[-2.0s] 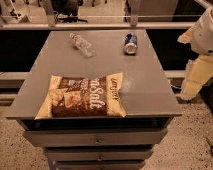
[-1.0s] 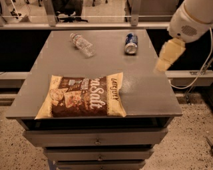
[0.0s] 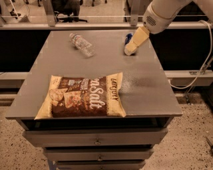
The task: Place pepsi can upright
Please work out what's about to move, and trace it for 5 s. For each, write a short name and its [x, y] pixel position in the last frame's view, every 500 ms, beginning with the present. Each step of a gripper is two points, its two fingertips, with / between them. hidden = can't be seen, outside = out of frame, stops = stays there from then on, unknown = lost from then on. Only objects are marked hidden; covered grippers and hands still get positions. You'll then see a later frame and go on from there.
blue pepsi can: [131, 44] [131, 44] [131, 44] [131, 44] [131, 44] [131, 44] [131, 44] [132, 43] [133, 42] [134, 36] [138, 27]
robot gripper: [127, 53]/[146, 27] [122, 50]/[146, 27] [109, 40]/[145, 30] [103, 39]/[140, 33] [105, 41]/[142, 36] [110, 42]/[146, 37] [115, 42]/[150, 38] [119, 43]/[150, 40] [124, 42]/[141, 41] [126, 36]/[141, 34] [131, 27]/[144, 25]

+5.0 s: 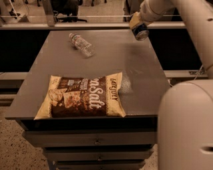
blue pepsi can: [138, 27] [148, 24] [150, 22] [149, 21] [147, 23] [153, 27] [159, 34] [158, 45] [156, 51] stops
robot gripper: [131, 27]/[144, 25] [140, 23]/[146, 20] [142, 22]/[146, 17] [141, 22]/[145, 17] [140, 24]/[144, 18] [147, 29]/[150, 22] [153, 36]/[156, 28] [153, 46]/[155, 39] [152, 53]/[154, 46] stops

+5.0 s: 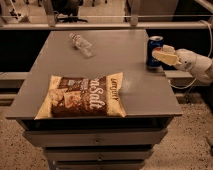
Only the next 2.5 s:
blue pepsi can: [155, 52] [156, 54] [157, 57] [158, 59] stops
robot gripper: [152, 54]/[154, 47] [155, 56]/[156, 49] [156, 61]/[158, 52] [164, 70]/[156, 48] [171, 73]/[158, 44] [179, 65]/[177, 27]

